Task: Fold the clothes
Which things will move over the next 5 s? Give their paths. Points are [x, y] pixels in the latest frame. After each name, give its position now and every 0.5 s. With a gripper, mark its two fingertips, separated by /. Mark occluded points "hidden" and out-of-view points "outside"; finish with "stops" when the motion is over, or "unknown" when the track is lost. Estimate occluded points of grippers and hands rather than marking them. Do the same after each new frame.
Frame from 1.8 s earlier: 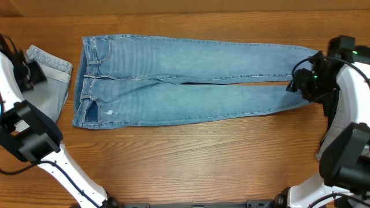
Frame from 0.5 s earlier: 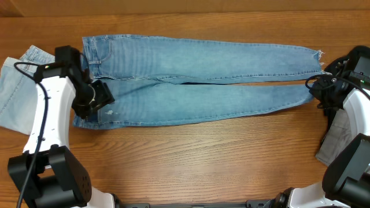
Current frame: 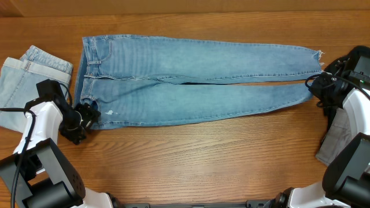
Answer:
blue jeans: [183, 81] [183, 81] [183, 82] [186, 84] [185, 79] [183, 73] [183, 71] [183, 69] [183, 69] [183, 69] [185, 74]
robot's left gripper: [88, 137]/[100, 119] [91, 129]/[95, 123] [89, 124]/[89, 124] [81, 121]/[81, 121] [74, 100]/[75, 100] [80, 77]/[80, 77] [82, 70]/[83, 70] [63, 73]/[81, 59] [95, 56]/[99, 54] [107, 59]/[108, 59] [108, 78]/[108, 78]
robot's right gripper: [316, 89]/[316, 89] [315, 90]/[315, 90] [314, 95]/[314, 95] [331, 81]/[331, 81] [339, 63]/[339, 63] [330, 53]/[330, 53] [326, 52]/[326, 52] [305, 35]/[326, 49] [297, 44]/[323, 53] [303, 44]/[303, 44] [300, 70]/[300, 70]

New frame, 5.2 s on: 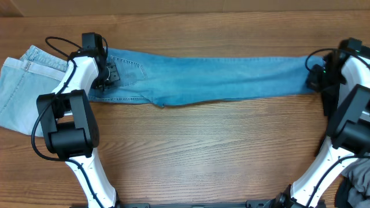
robot's left gripper: [109, 82]/[109, 82] [95, 57]/[110, 54] [80, 58]/[95, 54] [84, 57]/[95, 54] [86, 58]/[93, 56] [84, 52]/[97, 51] [91, 59]/[99, 58] [72, 59]/[83, 56] [83, 58]/[94, 55] [89, 59]/[89, 59] [62, 53]/[73, 48]

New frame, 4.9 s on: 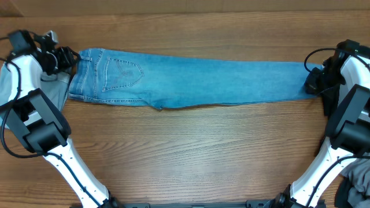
blue jeans: [186, 80] [188, 81] [191, 81] [191, 81] [191, 81] [191, 81] [191, 81] [195, 82] [209, 83] [215, 83] [199, 81]
robot's left gripper: [70, 62]/[80, 57] [108, 53]/[116, 51] [107, 60]/[115, 58] [106, 60]/[114, 59] [105, 62]/[114, 60] [105, 63]/[113, 61] [101, 63]/[120, 59] [101, 64]/[120, 59] [99, 63]/[115, 59] [89, 41]/[107, 34] [89, 47]/[109, 39]
robot's right gripper: [307, 92]/[307, 92] [312, 76]/[319, 80] [324, 81]/[331, 87] [317, 81]/[319, 82] [289, 80]/[299, 84] [321, 77]/[336, 86] [309, 85]/[320, 93] [305, 76]/[318, 86] [299, 76]/[299, 76] [347, 66]/[348, 66] [259, 57]/[259, 57]

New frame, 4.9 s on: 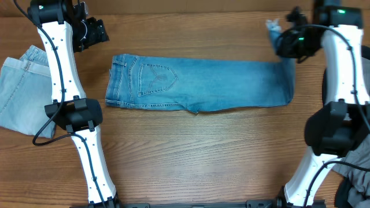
blue jeans: [201, 80] [192, 82] [190, 83] [190, 83] [190, 83] [190, 83] [190, 83] [190, 83] [190, 83] [191, 83] [198, 82]
robot's left gripper: [89, 46]/[108, 38] [89, 49]/[109, 41] [89, 50]/[109, 41] [101, 49]/[117, 43] [106, 48]/[122, 43] [123, 48]/[148, 41] stops
robot's right gripper: [278, 53]/[278, 53] [227, 61]/[228, 61] [202, 77]/[212, 75] [204, 82]/[205, 82] [193, 87]/[193, 87] [254, 58]/[270, 64] [258, 58]/[280, 66] [258, 58]/[280, 66] [264, 69]/[285, 74] [264, 82]/[270, 83] [272, 80]/[272, 80]

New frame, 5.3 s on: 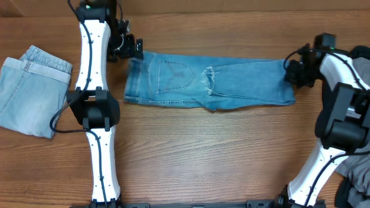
blue jeans: [208, 81] [212, 81] [204, 77] [196, 73] [182, 73] [170, 75] [167, 77] stops
robot's left gripper: [118, 60]/[143, 57] [126, 74]/[145, 72] [126, 47]/[148, 44] [117, 36]/[122, 35] [107, 36]/[111, 35] [109, 35]/[114, 34] [111, 35]/[117, 33] [134, 40]/[134, 40] [142, 80]/[142, 80] [138, 59]/[139, 59] [135, 70]/[137, 70]
robot's right gripper: [286, 80]/[286, 80] [291, 80]/[291, 80] [292, 59]/[292, 59] [236, 39]/[236, 39] [184, 38]/[184, 38] [136, 59]/[136, 59] [130, 66]/[138, 64] [186, 67]/[189, 67] [194, 88]/[194, 88] [189, 65]/[189, 65] [192, 59]/[192, 59]

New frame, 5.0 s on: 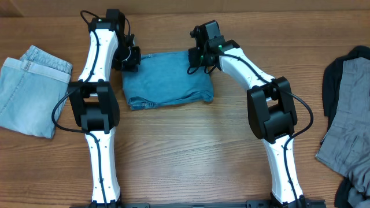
blue jeans: [167, 79] [167, 79] [167, 80] [168, 80] [170, 79] [171, 79] [173, 79] [177, 74] [121, 47] [65, 35] [34, 54]
robot's left gripper: [135, 70]/[137, 70] [134, 70]/[137, 69] [143, 92]/[144, 92] [120, 78]/[141, 71] [123, 79]/[146, 74] [128, 75]/[151, 72] [144, 70]/[147, 70] [152, 56]/[154, 56] [113, 20]/[115, 18] [39, 23]/[39, 21] outside
robot's right gripper: [192, 59]/[192, 59] [202, 67]/[202, 67] [201, 90]/[202, 90] [200, 78]/[202, 78] [194, 71]/[202, 71] [193, 79]/[193, 79] [192, 79]/[192, 79] [199, 73]/[199, 73] [252, 69]/[256, 70] [258, 74]/[262, 75] [258, 76]/[262, 77]

